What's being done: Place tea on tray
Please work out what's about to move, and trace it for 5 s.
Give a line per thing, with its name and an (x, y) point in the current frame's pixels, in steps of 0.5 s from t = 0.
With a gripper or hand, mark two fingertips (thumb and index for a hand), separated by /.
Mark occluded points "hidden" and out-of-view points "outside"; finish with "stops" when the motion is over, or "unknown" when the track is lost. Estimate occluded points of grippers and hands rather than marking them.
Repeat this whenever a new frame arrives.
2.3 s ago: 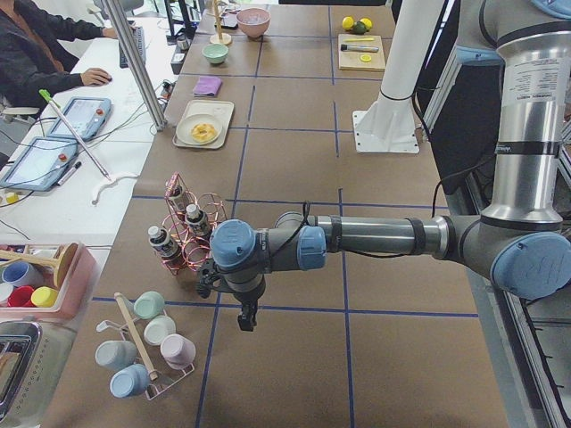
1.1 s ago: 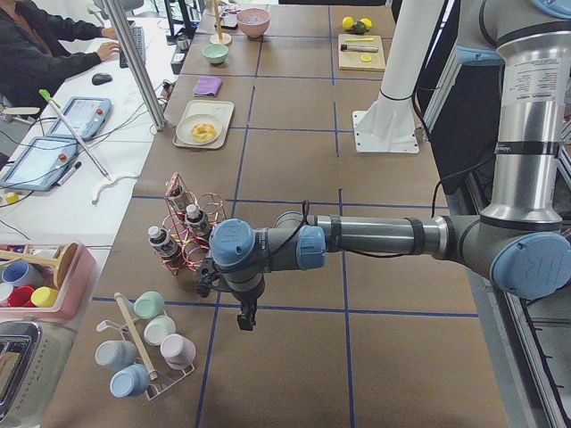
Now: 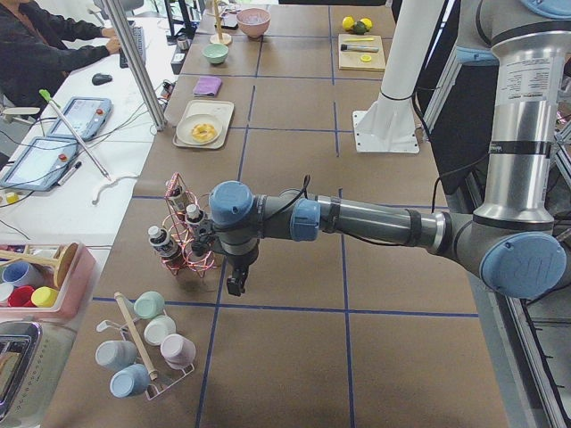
human hand on the left: (114, 40)/(121, 41) (114, 40)/(121, 40) (114, 39)/(121, 39) (115, 42)/(122, 43) (112, 52)/(119, 54) (107, 65)/(115, 68) (103, 74)/(110, 76) (100, 73)/(107, 73) (98, 73)/(105, 69) (102, 69)/(109, 66) (106, 66)/(114, 62)
robot's left gripper: (242, 292)/(253, 262) (227, 256)/(241, 229) (217, 225)/(228, 200) (204, 215)/(213, 191) (192, 215)/(203, 192) (184, 222)/(193, 198) (189, 219)/(197, 197) (191, 218)/(197, 200) (191, 218)/(197, 201) (188, 218)/(195, 201) (187, 215)/(192, 201)

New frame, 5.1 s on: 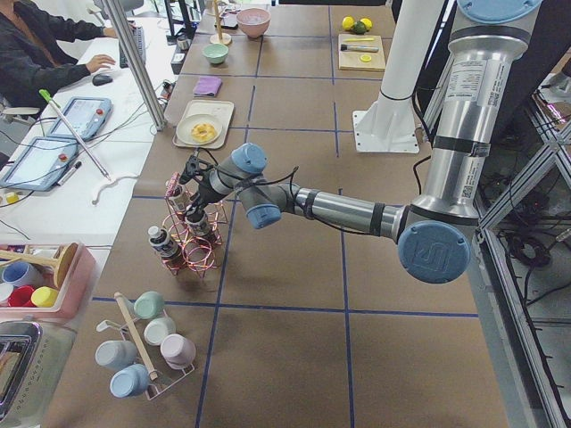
tea bottle with white cap: (201, 225) (201, 225) (199, 225) (199, 217) (199, 207) (209, 186) (224, 161) (241, 134) (250, 125) (259, 118) (269, 110)
human hand on the left: (107, 65)/(115, 62) (105, 73)/(113, 76) stops
human hand on the right: (114, 36)/(120, 34) (114, 36)/(120, 34) (114, 36)/(120, 34) (114, 36)/(120, 34) (114, 36)/(120, 34) (114, 36)/(120, 34) (114, 36)/(120, 34) (114, 36)/(120, 34) (107, 40)/(114, 36) (98, 44)/(107, 39) (90, 48)/(100, 41)
robot's left gripper: (187, 215)/(192, 201) (187, 216)/(192, 203) (186, 214)/(189, 206) (181, 210)/(184, 201) (183, 198)/(186, 190) (194, 166)/(197, 158) (202, 142)/(204, 134) (227, 111)/(229, 104) (245, 99)/(246, 93) (250, 90)/(250, 85) (260, 92)/(261, 87)

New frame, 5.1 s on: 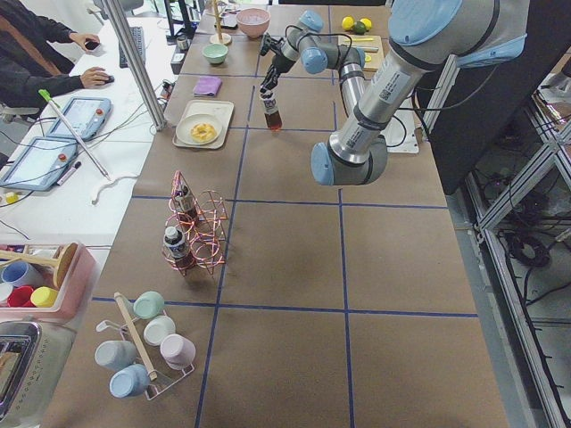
human hand on the left: (104, 73)/(113, 78) (101, 68)/(108, 72) (97, 62)/(102, 67) (94, 58)/(98, 62) (97, 58)/(101, 61) (100, 58)/(105, 61) stops
human hand on the right: (88, 49)/(99, 42) (89, 51)/(99, 46) (89, 52)/(99, 51) (87, 50)/(96, 51) (73, 32)/(77, 29) (60, 13)/(59, 8) stops
robot's left gripper: (262, 93)/(262, 88) (264, 95)/(265, 90) (264, 96)/(266, 86) (266, 90)/(268, 75) (261, 100)/(264, 83) (255, 131)/(258, 114) (261, 174)/(264, 158) (268, 205)/(271, 190) (265, 229)/(270, 210) (254, 271)/(262, 247) (253, 294)/(261, 268)
robot's right gripper: (271, 5)/(271, 0) (271, 5)/(271, 0) (271, 5)/(271, 0) (269, 4)/outside (267, 5)/(266, 0) (265, 14)/(265, 9) (265, 30)/(267, 26) (269, 45)/(273, 38) (278, 60)/(282, 50) (283, 68)/(287, 59) (278, 86)/(282, 74)

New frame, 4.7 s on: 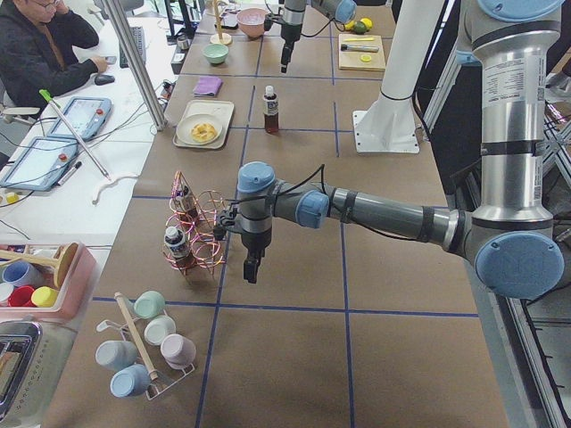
tea bottle with white cap: (270, 111) (270, 111) (270, 111) (270, 111) (270, 111) (270, 111) (270, 109) (269, 106) (266, 102) (234, 90) (218, 86)
robot's left gripper: (252, 281)/(261, 257) (253, 298)/(261, 271) (253, 300)/(261, 273) (253, 300)/(261, 272) (251, 298)/(260, 271) (251, 298)/(259, 271) (250, 297)/(258, 270) (250, 297)/(258, 270) (250, 296)/(258, 269) stops
robot's right gripper: (283, 74)/(287, 64) (274, 91)/(278, 80) (270, 96)/(273, 84) (267, 96)/(270, 85) (265, 99)/(267, 89) (265, 98)/(266, 90) (266, 97)/(268, 89) (266, 96)/(268, 91) (263, 85)/(264, 81) (232, 67)/(234, 63) (201, 67)/(203, 63)

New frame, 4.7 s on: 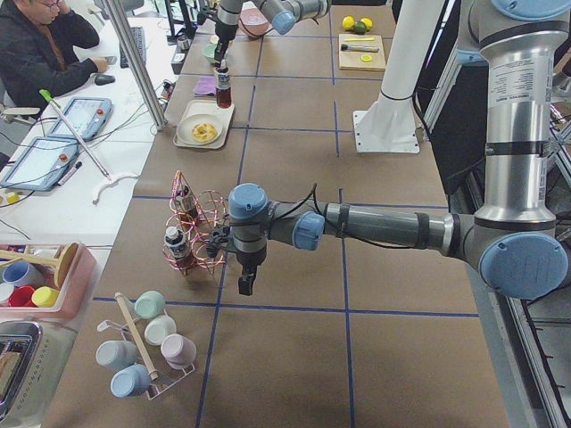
tea bottle with white cap: (223, 86) (215, 86) (207, 86) (205, 88) stops
robot's left gripper: (248, 293)/(257, 266) (247, 291)/(256, 264) (246, 289)/(255, 262) (246, 289)/(255, 262) (246, 288)/(254, 261) (245, 287)/(254, 260) (243, 285)/(252, 259) (243, 285)/(252, 258) (246, 286)/(254, 259) (249, 295)/(256, 266) (256, 305)/(259, 273)
robot's right gripper: (219, 67)/(221, 63) (197, 65)/(200, 61) (197, 67)/(199, 63) (196, 71)/(199, 66) (196, 72)/(199, 67) (196, 73)/(200, 68) (194, 72)/(200, 61) (208, 51)/(214, 43) (251, 31)/(253, 22) (268, 13)/(265, 4) (273, 3)/outside

